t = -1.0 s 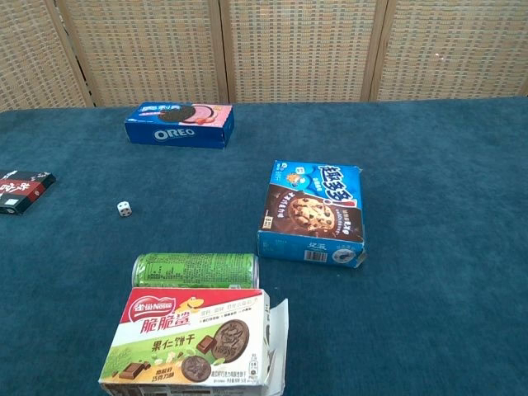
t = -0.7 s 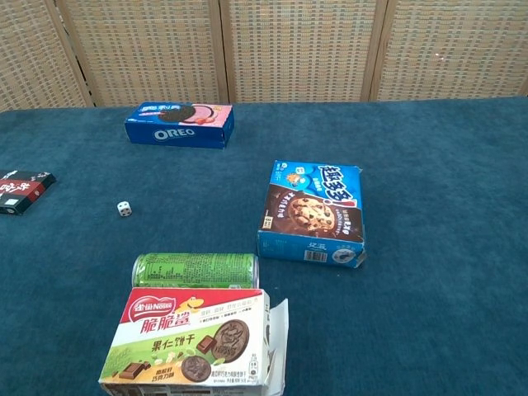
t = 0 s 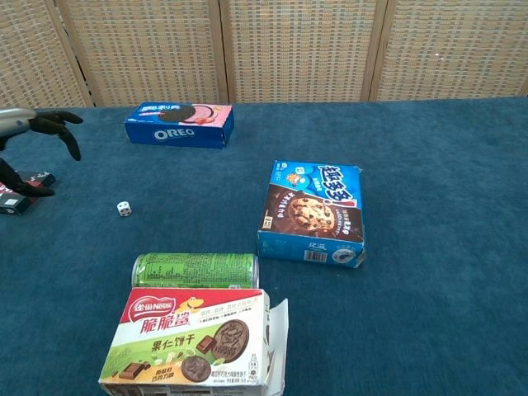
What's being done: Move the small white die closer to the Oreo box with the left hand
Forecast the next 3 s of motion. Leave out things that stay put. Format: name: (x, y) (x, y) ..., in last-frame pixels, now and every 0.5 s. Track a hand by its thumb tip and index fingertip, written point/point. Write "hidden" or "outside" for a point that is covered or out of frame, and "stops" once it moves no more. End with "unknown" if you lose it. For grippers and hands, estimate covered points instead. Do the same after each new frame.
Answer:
small white die: (124, 209) (124, 209) (125, 209) (124, 208) (124, 175) (100, 61) (151, 137)
five-fingered robot hand: (53, 193)/(78, 158) (109, 205)/(129, 180) (118, 212)/(133, 192) (120, 212)/(129, 198) (122, 180)/(128, 167) (89, 62)/(106, 31) (56, 44)/(83, 0)

